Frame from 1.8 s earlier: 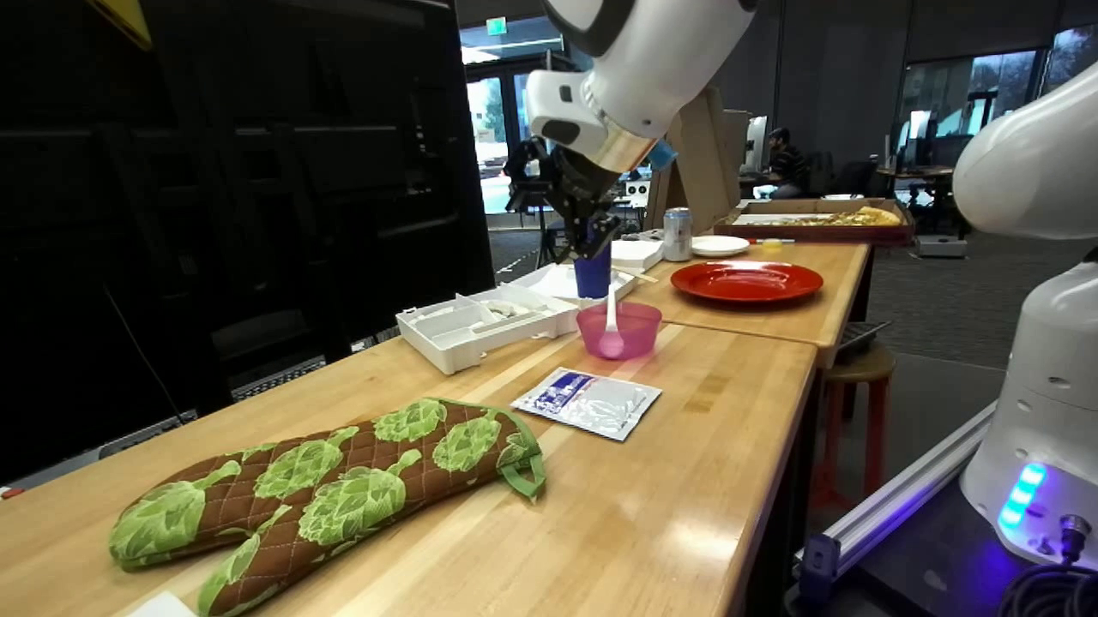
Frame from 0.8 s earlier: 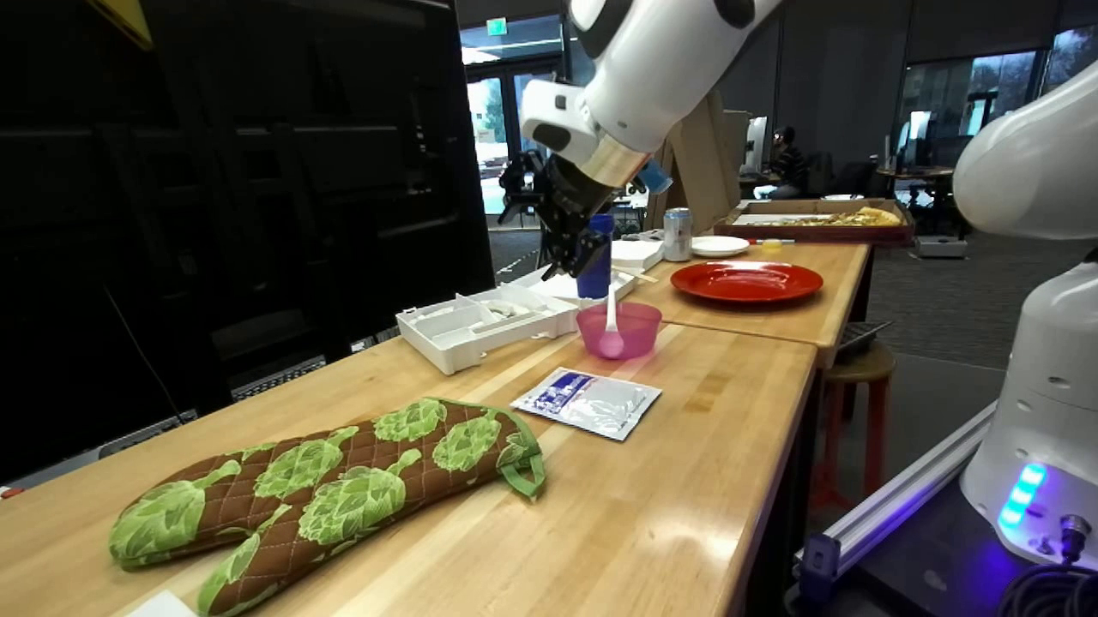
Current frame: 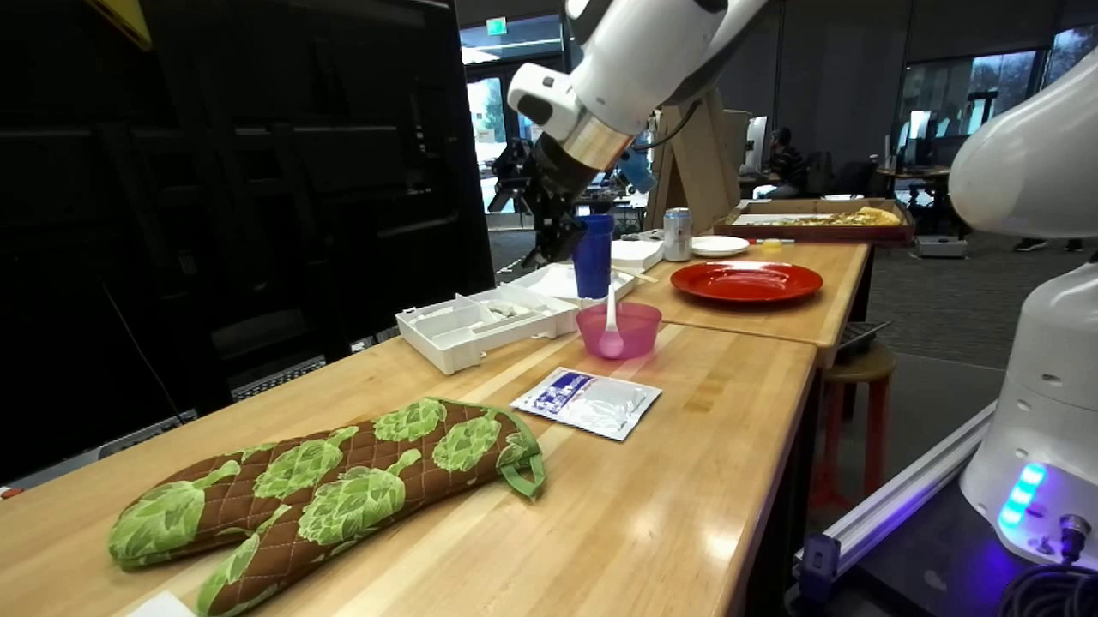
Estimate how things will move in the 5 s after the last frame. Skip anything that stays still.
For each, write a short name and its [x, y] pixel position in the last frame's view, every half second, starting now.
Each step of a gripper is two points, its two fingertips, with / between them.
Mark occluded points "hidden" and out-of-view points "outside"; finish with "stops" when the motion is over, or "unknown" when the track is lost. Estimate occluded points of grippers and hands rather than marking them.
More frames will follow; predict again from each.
gripper: [493, 215]/[524, 266] [503, 243]/[530, 290] [486, 247]/[509, 294] [488, 249]/[511, 297] [486, 252]/[500, 299] [495, 238]/[496, 280] [496, 245]/[489, 284] [506, 260]/[495, 297] [508, 264]/[497, 302] [510, 277]/[497, 313] [515, 270]/[497, 301]

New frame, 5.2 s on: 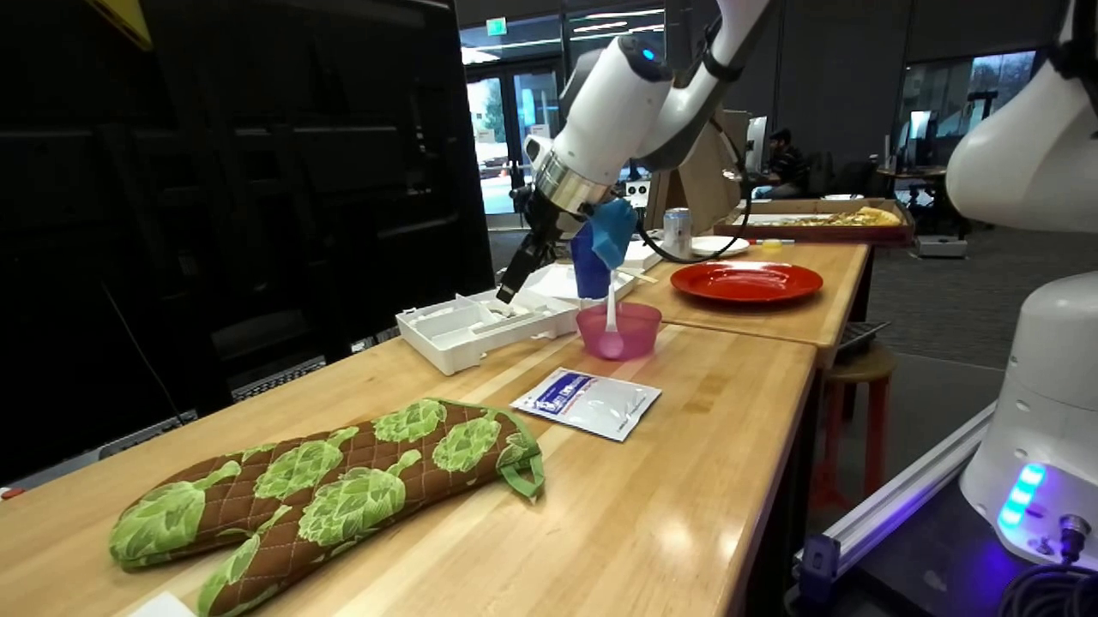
gripper: [522, 271]/[502, 300] [541, 295]/[520, 322] [531, 288]/[508, 312] [526, 292]/[502, 316] [529, 290]/[505, 312] [525, 294]/[500, 313] [516, 279]/[487, 294] [512, 285]/[478, 297] [526, 279]/[492, 290] stops

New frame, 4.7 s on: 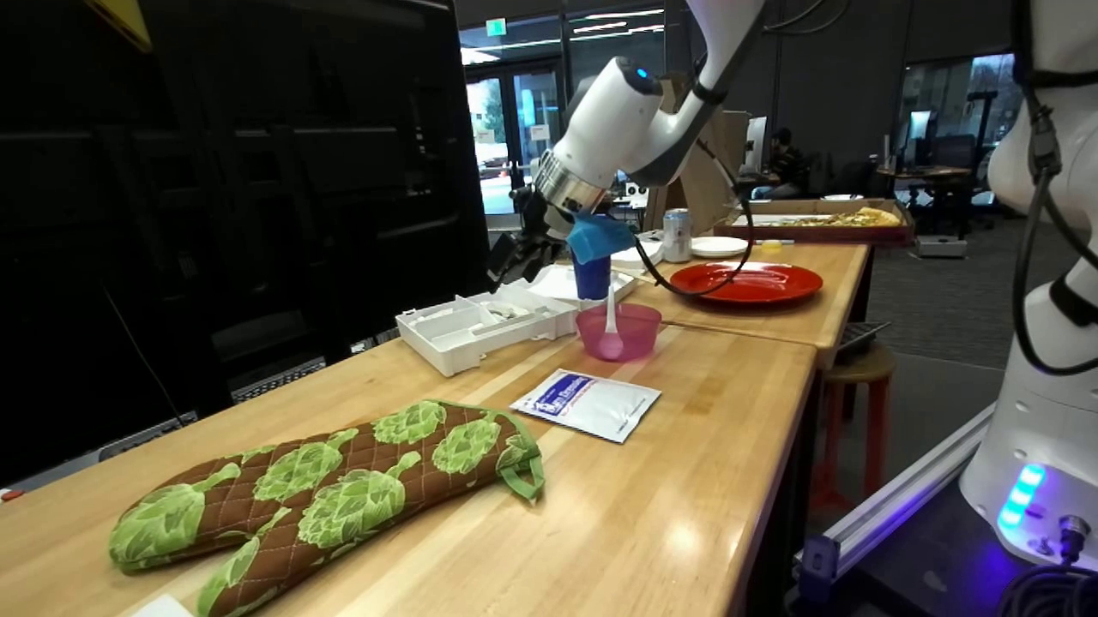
gripper: [523, 280]/[489, 290] [524, 280]/[489, 290] [531, 285]/[497, 297] [537, 292]/[505, 308] [531, 281]/[501, 300] [518, 286]/[489, 310] stops

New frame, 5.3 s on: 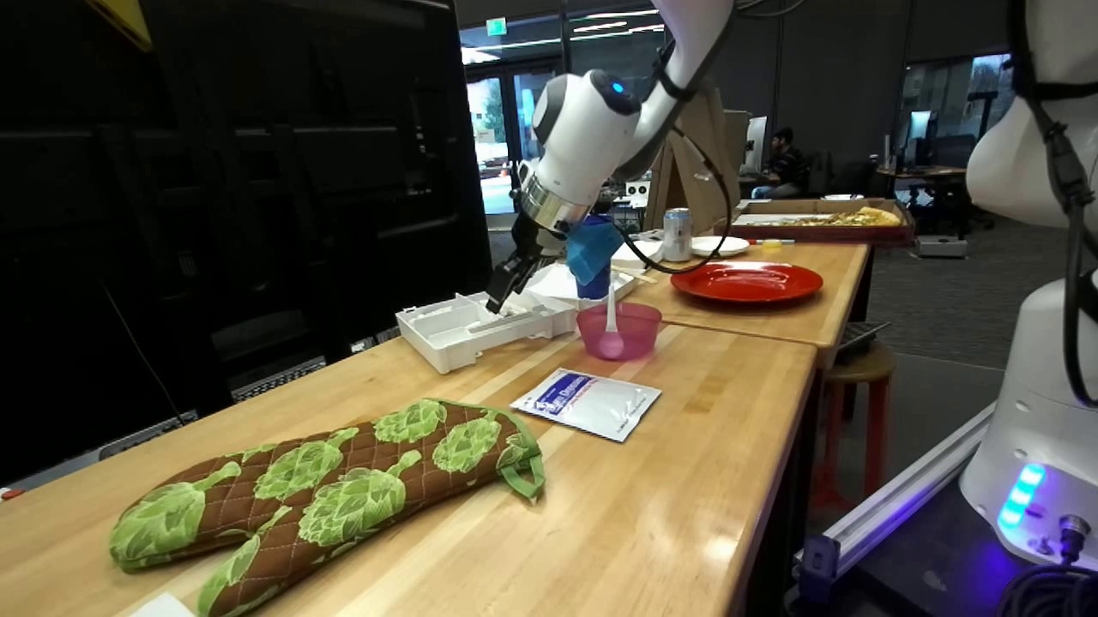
clear plastic packet with white contents: [503, 314] [503, 314] [503, 314] [502, 310] [500, 303] [491, 293] [476, 282] [464, 270] [461, 260] [470, 270] [488, 294]
gripper: [512, 292]/[491, 310] [515, 296]/[495, 313] [518, 303]/[499, 318] [508, 309]/[497, 319] [502, 316]/[501, 317] [498, 310]/[497, 311] [485, 292]/[484, 293] [471, 275]/[470, 275] [468, 265]/[467, 266] [477, 266]/[476, 267] [504, 297]/[503, 298]

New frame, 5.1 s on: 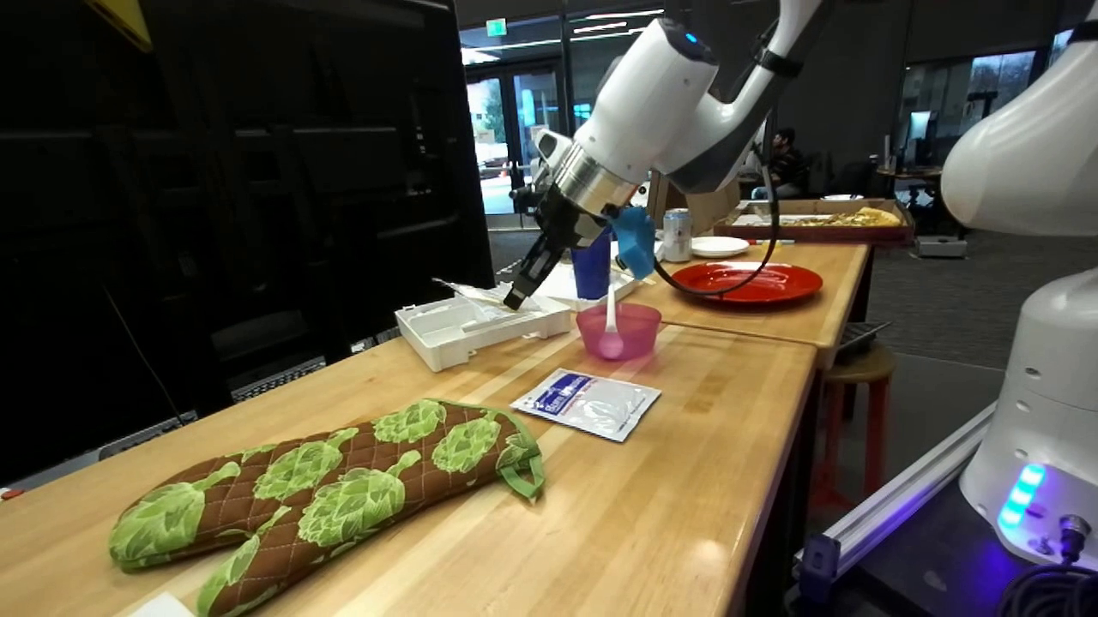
clear plastic packet with white contents: [492, 300] [494, 313] [510, 334] [530, 358] [542, 359] [547, 377] [551, 392] stops
silver burn dressing pouch: [587, 403] [587, 403] [587, 403] [587, 403] [590, 408] [604, 420] [616, 430] stops
gripper: [509, 304]/[509, 305] [515, 320]/[514, 321] [527, 341]/[526, 342] [562, 389]/[561, 390] [575, 380]/[569, 402] [595, 368]/[585, 417] [597, 331]/[584, 379] [600, 252]/[585, 289] [617, 181]/[597, 205] [634, 163]/[608, 178] [624, 160]/[596, 168]

